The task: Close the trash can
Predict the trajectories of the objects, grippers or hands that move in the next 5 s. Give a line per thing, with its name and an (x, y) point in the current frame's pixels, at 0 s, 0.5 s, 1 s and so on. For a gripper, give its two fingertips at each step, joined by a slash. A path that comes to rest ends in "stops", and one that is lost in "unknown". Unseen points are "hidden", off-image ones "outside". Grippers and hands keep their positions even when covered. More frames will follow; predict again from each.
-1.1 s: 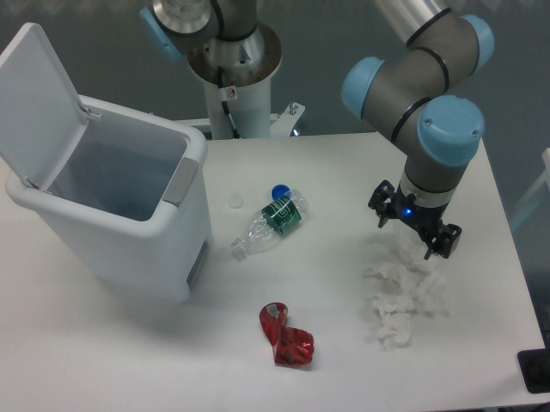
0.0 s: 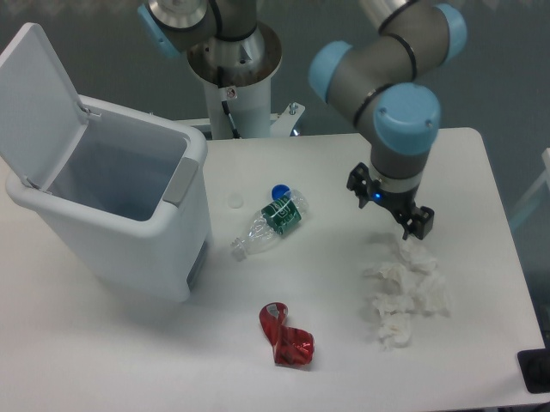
gripper: (407, 232)/(366, 203) (374, 212)/(346, 202) (272, 116)/(272, 115) (164, 59)/(164, 59) (83, 17)/(83, 17) (46, 11)/(46, 11) (21, 32)/(21, 32) (16, 35)/(16, 35) (19, 29)/(19, 29) (26, 34)/(26, 34) (56, 36)/(56, 36)

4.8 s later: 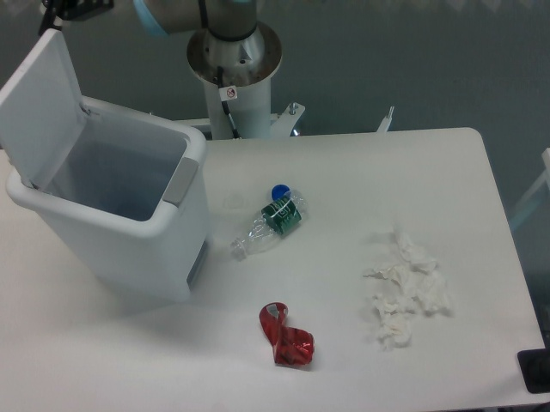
white trash can lid: (41, 109) (56, 116) (76, 127) (88, 139) (95, 147) (99, 153) (102, 159) stops
gripper: (44, 34)/(44, 34) (71, 43)/(71, 43) (104, 66)/(104, 66) (120, 94)/(120, 94) (134, 118)/(134, 118) (145, 145)/(145, 145) (154, 161)/(153, 161) (157, 167)/(156, 167) (160, 176)/(158, 175) stops

